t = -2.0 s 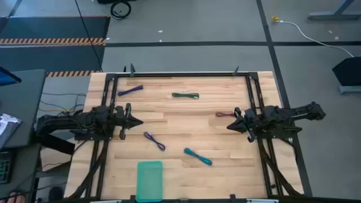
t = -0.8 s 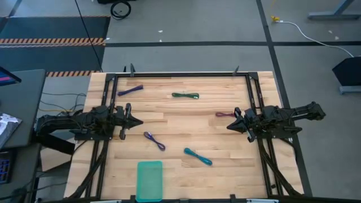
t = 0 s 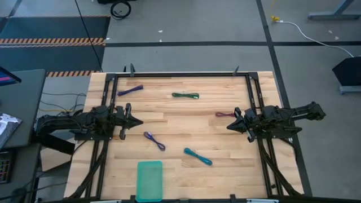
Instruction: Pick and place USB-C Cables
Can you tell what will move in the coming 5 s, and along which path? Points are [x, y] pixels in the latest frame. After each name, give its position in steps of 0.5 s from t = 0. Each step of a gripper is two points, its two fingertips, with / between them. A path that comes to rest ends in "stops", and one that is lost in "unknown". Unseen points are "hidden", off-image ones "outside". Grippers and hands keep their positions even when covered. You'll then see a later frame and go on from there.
robot's left gripper: [143, 123]/[143, 123] [143, 123]/[143, 123] [143, 123]/[143, 123] [143, 123]/[143, 123] [142, 120]/[142, 121] [141, 118]/[140, 119] [141, 109]/[141, 113] stops
robot's right gripper: [227, 128]/[226, 127] [227, 128]/[226, 127] [227, 128]/[226, 127] [227, 128]/[226, 127] [227, 128]/[226, 128] [226, 128]/[226, 128] [236, 119]/[236, 119] [232, 104]/[232, 101] [223, 110]/[225, 102] [226, 117]/[227, 110] [224, 116]/[225, 110]

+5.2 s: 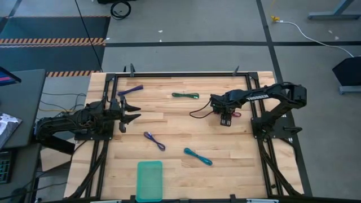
maroon coiled cable: [228, 114] [229, 113] [224, 114] [199, 126] [183, 140] [170, 150] [168, 155] [167, 159] stops
robot's right gripper: [224, 117]/[225, 111] [224, 111]/[225, 107] [220, 112]/[220, 112] [192, 130]/[192, 130] [170, 153]/[170, 152] [166, 154]/[166, 153] [163, 159]/[163, 158] [165, 165]/[164, 165] [165, 167]/[164, 166] [165, 163]/[165, 163] [161, 164]/[160, 164]

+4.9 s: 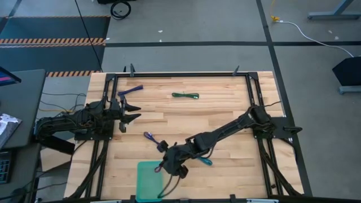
maroon coiled cable: [164, 161] [168, 157] [171, 140] [172, 133] [172, 133] [172, 133] [168, 141] [161, 154] [156, 164] [155, 166] [154, 169]
robot's left gripper: [141, 109]/[141, 114] [141, 109]/[141, 114] [141, 109]/[141, 114] [141, 109]/[141, 114] [141, 109]/[141, 114] [141, 109]/[141, 114] [141, 109]/[141, 114] [141, 109]/[141, 114] [141, 108]/[141, 113] [130, 98]/[128, 104] [150, 93]/[150, 99]
robot's right gripper: [160, 165]/[160, 165] [165, 161]/[164, 161] [167, 140]/[167, 139] [168, 133]/[168, 133] [169, 133]/[169, 132] [169, 133]/[169, 132] [167, 134]/[167, 133] [156, 158]/[156, 157] [155, 171]/[155, 170] [152, 171]/[151, 171] [152, 174]/[152, 173]

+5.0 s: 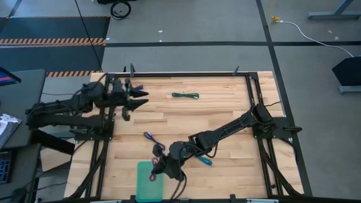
maroon coiled cable: [154, 169] [149, 174] [149, 177] [152, 177] stops
green plastic tray: [149, 181] [149, 181] [149, 181] [150, 178] [151, 173] stops
robot's left gripper: [150, 93]/[150, 99] [155, 89]/[156, 95] [155, 93]/[156, 99] [155, 94]/[156, 100] [155, 95]/[156, 101] [155, 95]/[155, 101] [154, 102]/[155, 108] [157, 109]/[157, 115] [154, 105]/[153, 112] [154, 103]/[154, 109] [154, 103]/[154, 110]
robot's right gripper: [152, 174]/[152, 173] [149, 178]/[149, 177] [145, 187]/[145, 187] [152, 178]/[152, 177] [155, 179]/[151, 178] [150, 167]/[147, 163] [189, 148]/[188, 142] [199, 145]/[199, 140] [198, 144]/[197, 139] [198, 151]/[199, 146] [200, 153]/[201, 148]

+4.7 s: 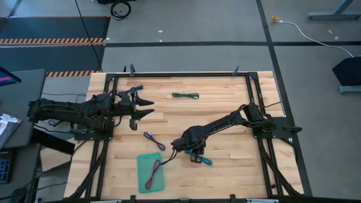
teal coiled cable: [198, 157] [198, 157] [196, 153] hidden [160, 169] [157, 173] stops
robot's left gripper: [154, 103]/[154, 109] [154, 103]/[154, 110] [154, 103]/[154, 110] [154, 104]/[155, 110] [153, 103]/[153, 110] [152, 103]/[153, 109] [153, 103]/[153, 109] [153, 104]/[153, 110] [153, 110]/[154, 115] [154, 125]/[156, 129] [150, 135]/[150, 139]
robot's right gripper: [201, 151]/[201, 146] [197, 157]/[198, 152] [197, 158]/[198, 154] [187, 152]/[187, 151] [161, 167]/[161, 166] [153, 173]/[152, 173] [157, 175]/[154, 174] [155, 164]/[151, 163] [170, 150]/[168, 145] [207, 142]/[206, 138] [224, 138]/[223, 133]

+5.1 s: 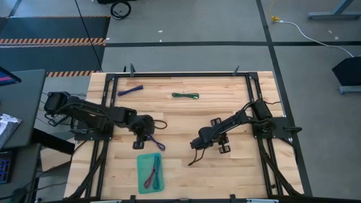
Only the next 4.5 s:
purple coiled cable: [155, 141] [155, 141] [159, 138] [163, 135] [165, 137] [165, 141] [163, 148] [158, 157] [153, 167] [149, 173]
robot's left gripper: [150, 136]/[149, 140] [152, 133]/[150, 138] [153, 132]/[151, 138] [154, 133]/[154, 134] [166, 127]/[166, 128] [165, 130]/[165, 131] [151, 157]/[151, 158] [149, 163]/[149, 164] [146, 163]/[145, 164] [147, 167]/[146, 168]
robot's right gripper: [227, 137]/[225, 133] [227, 137]/[226, 133] [226, 138]/[225, 133] [225, 138]/[224, 134] [224, 138]/[223, 134] [220, 140]/[219, 136] [218, 140]/[217, 136] stops

